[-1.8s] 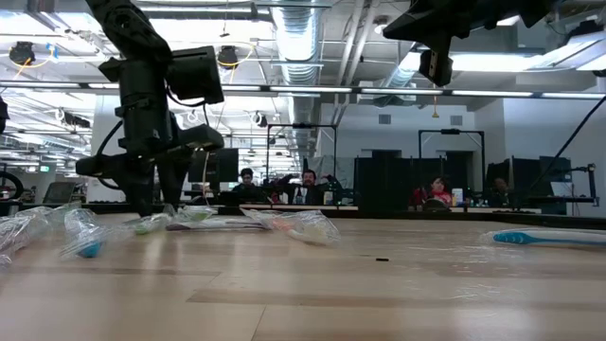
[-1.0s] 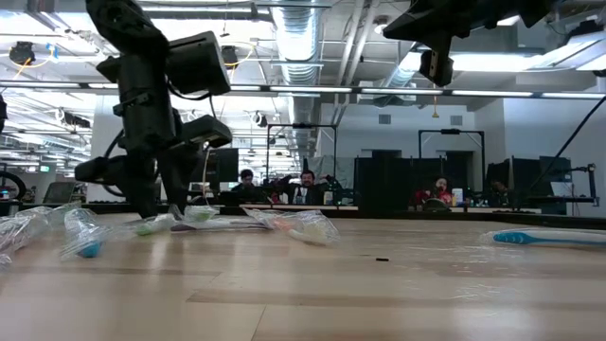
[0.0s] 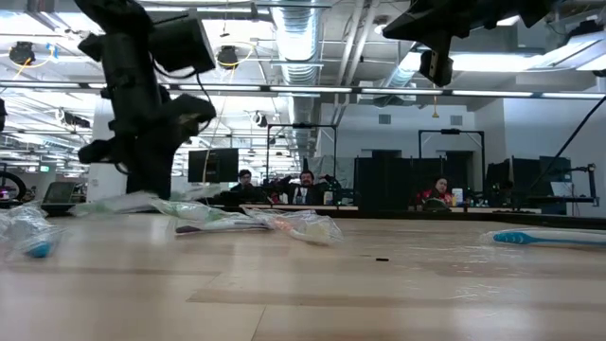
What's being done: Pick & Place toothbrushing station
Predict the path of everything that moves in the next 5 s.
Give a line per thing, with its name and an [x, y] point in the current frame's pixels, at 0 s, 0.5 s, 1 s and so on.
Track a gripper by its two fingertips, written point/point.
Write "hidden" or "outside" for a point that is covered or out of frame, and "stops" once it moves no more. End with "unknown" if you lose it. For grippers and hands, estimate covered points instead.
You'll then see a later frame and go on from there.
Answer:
wrapped green toothbrush: [144, 201] [199, 150] [259, 85] [277, 36] hidden hidden hidden hidden hidden hidden hidden
robot's left gripper: [164, 200]/[165, 200] [201, 157]/[201, 157] [265, 85]/[265, 85] [283, 36]/[283, 35] outside outside outside outside outside outside outside
robot's right gripper: [386, 34]/[386, 34] [380, 14]/[380, 14] outside outside outside outside outside outside outside outside outside

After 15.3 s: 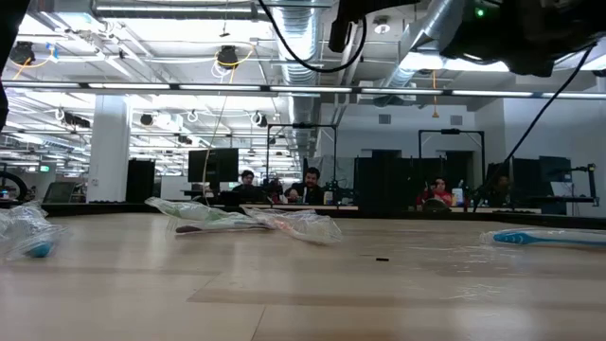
robot's left gripper: outside [415, 20]/outside [415, 20]/outside [412, 28]/outside [409, 35]/[421, 3] [408, 37]/[420, 5] stops

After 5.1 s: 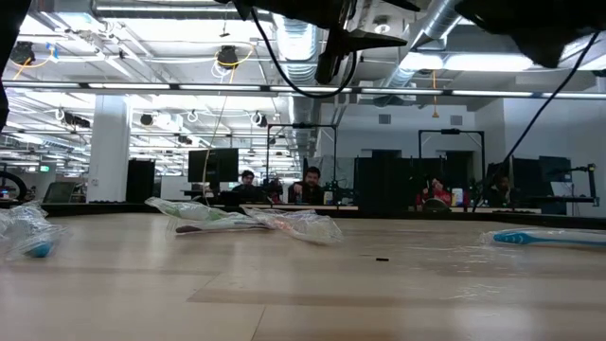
robot's left gripper: [407, 40]/[418, 9] [405, 43]/[415, 13] [393, 46]/[399, 15] [384, 58]/[388, 30] [381, 59]/[384, 42] [382, 51]/[382, 51] [381, 52]/[381, 51] [353, 65]/[353, 65] [294, 51]/[294, 51] [279, 68]/[279, 68] [281, 139]/[281, 139]
robot's right gripper: outside outside outside outside outside outside [451, 16]/[451, 16] [450, 27]/[450, 27] [458, 27]/[458, 27] [475, 19]/[475, 19] [511, 8]/[511, 8]

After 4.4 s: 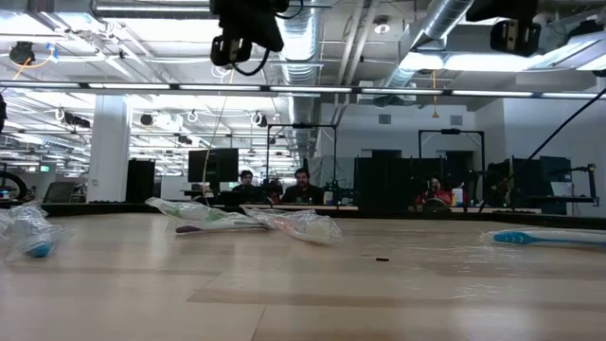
wrapped orange toothbrush: [296, 225] [296, 225] [296, 225] [296, 225] [296, 225] [299, 225] [311, 226] [319, 228] [321, 229] stops
wrapped green and white toothbrush: [191, 211] [191, 211] [191, 211] [191, 211] [191, 211] [190, 212] [183, 213] stops
robot's left gripper: [280, 54]/[280, 54] [281, 135]/[281, 135] [280, 134]/[280, 134] [287, 156]/[274, 152] [284, 202]/[268, 207] [277, 206]/[262, 208] [254, 223]/[237, 226] [271, 216]/[253, 218] [283, 208]/[265, 210] [284, 217]/[265, 220] [280, 229]/[264, 233]
robot's right gripper: [470, 20]/[470, 20] [502, 9]/[502, 9] outside [524, 0]/[524, 0] [520, 3]/[520, 3] [520, 3]/[520, 3] [518, 4]/[518, 4] [515, 6]/[515, 6] stops

